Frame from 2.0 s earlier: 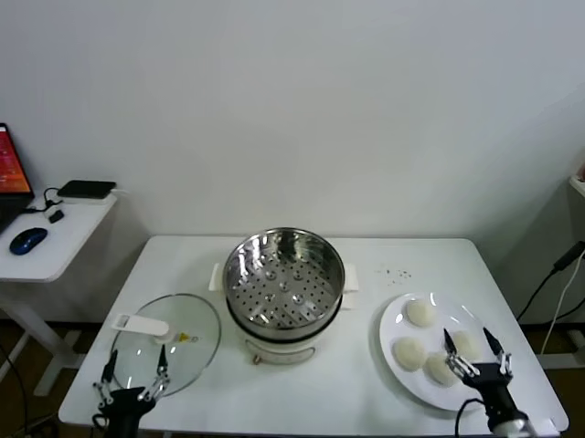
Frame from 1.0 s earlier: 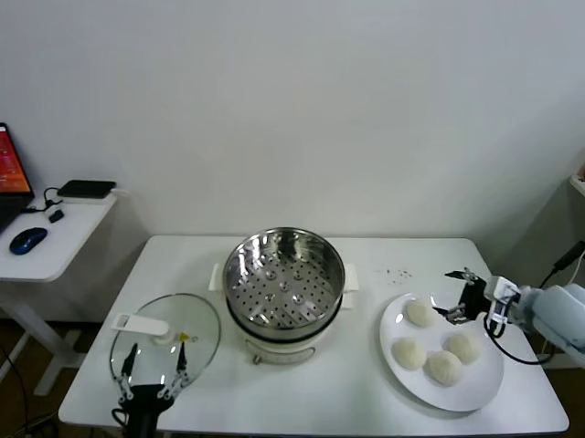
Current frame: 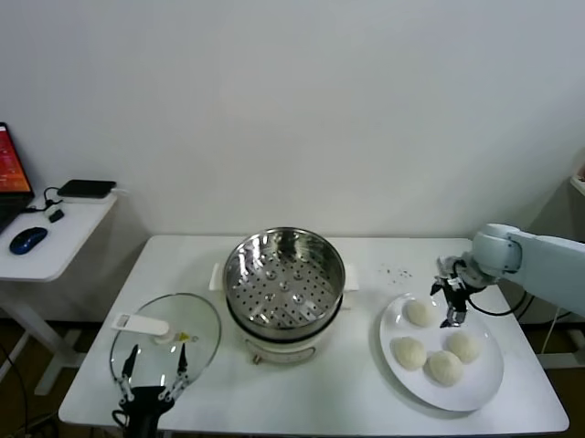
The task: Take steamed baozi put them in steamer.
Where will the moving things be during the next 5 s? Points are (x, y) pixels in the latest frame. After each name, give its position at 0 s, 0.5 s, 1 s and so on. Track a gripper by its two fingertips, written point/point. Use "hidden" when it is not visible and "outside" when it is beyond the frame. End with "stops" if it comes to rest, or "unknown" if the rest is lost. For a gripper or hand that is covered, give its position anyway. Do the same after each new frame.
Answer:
white baozi: (420, 313) (419, 313) (418, 313) (414, 303) (406, 279) (389, 258) (334, 254) (288, 250) (284, 262) stops
robot's left gripper: (135, 338)/(182, 336) (132, 340)/(178, 338) (133, 340)/(179, 339) (132, 339)/(178, 338) (129, 339)/(176, 338) (129, 336)/(176, 336) (126, 338)/(173, 337) stops
robot's right gripper: (434, 292)/(443, 324) (427, 291)/(436, 322) (422, 295)/(430, 326) (422, 298)/(429, 324) (418, 280)/(427, 306) (370, 226)/(384, 251) (293, 235)/(318, 252) (276, 243)/(302, 251) (271, 252)/(299, 258) (273, 234)/(306, 245) (313, 225)/(345, 251)

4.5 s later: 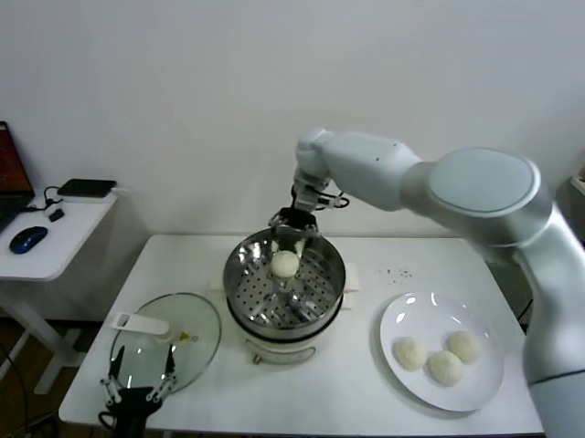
white baozi: (409, 353) (409, 353) (409, 353) (409, 353) (409, 353) (408, 352) (406, 338) (389, 293) (352, 260) (315, 268) (277, 277)
robot's right gripper: (273, 234)/(306, 245) (313, 225)/(345, 251) (407, 264)/(425, 300) (426, 318)/(437, 355) (410, 330)/(419, 366) (405, 332)/(412, 363) (403, 324)/(409, 350) (387, 265)/(395, 290) (322, 230)/(327, 256) (274, 252)/(278, 276) (256, 265)/(259, 289)

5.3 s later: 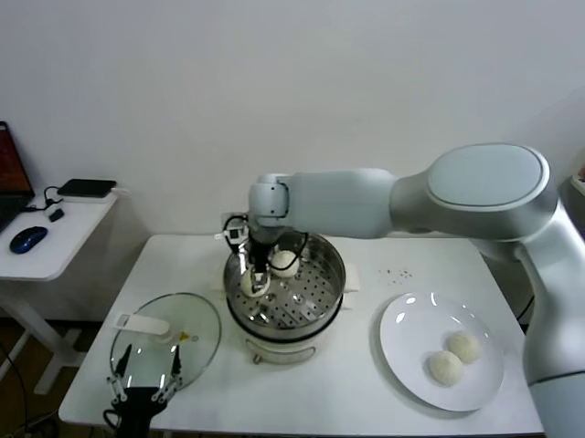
white baozi: (444, 368) (444, 368) (444, 368) (444, 368) (444, 368) (444, 367) (442, 362) (437, 348) (412, 310) (371, 269) (319, 274)
robot's right gripper: (252, 259)/(255, 289) (299, 233)/(307, 265) (411, 269)/(426, 305) (443, 329)/(456, 368) (442, 348)/(454, 387) (441, 347)/(452, 384) (437, 344)/(447, 376) (431, 333)/(441, 361) (413, 298)/(425, 324) (354, 256)/(374, 281) (301, 263)/(329, 280)

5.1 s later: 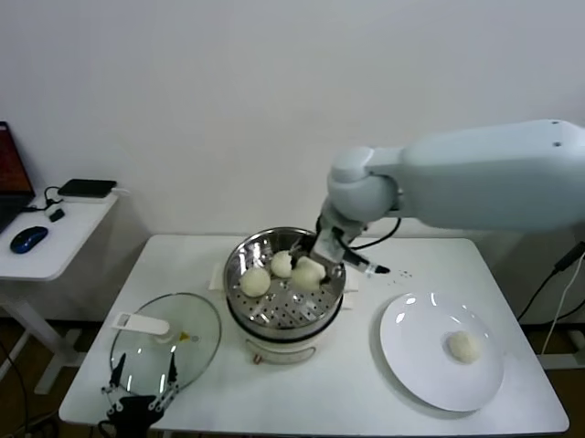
white baozi: (308, 275) (289, 298) (281, 305) stops
white baozi: (463, 347) (463, 347) (463, 347) (463, 347) (463, 347) (463, 347) (463, 347) (463, 347) (462, 346) (458, 341) (410, 283)
robot's left gripper: (123, 346)/(172, 345) (124, 347)/(172, 346) (123, 345)/(171, 345) (122, 347)/(171, 347) (126, 347)/(174, 347) (128, 349)/(176, 349) (129, 354)/(177, 354) (131, 353)/(178, 354) (130, 354)/(177, 355) (130, 353)/(177, 354) (137, 350)/(184, 351)
robot's right gripper: (293, 267)/(321, 282) (276, 292)/(304, 304) (267, 296)/(296, 307) (280, 285)/(315, 302) (356, 258)/(382, 288) (425, 281)/(446, 314) (457, 316)/(475, 351) (462, 325)/(477, 360) (461, 327)/(475, 358) (458, 329)/(468, 352) (419, 273)/(428, 296)

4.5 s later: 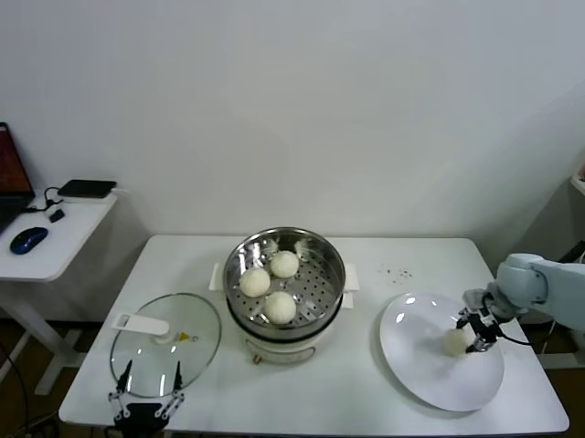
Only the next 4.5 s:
white baozi: (458, 341) (410, 283) (355, 255) (322, 264) (310, 279) stops
robot's right gripper: (458, 329)/(468, 352) (419, 273)/(428, 296) (353, 234)/(359, 258) (321, 249)/(325, 273) (313, 266)/(316, 290) (311, 259)/(314, 291) (325, 228)/(323, 262) (336, 210)/(318, 240) (369, 200)/(339, 222) (423, 289)/(390, 297)

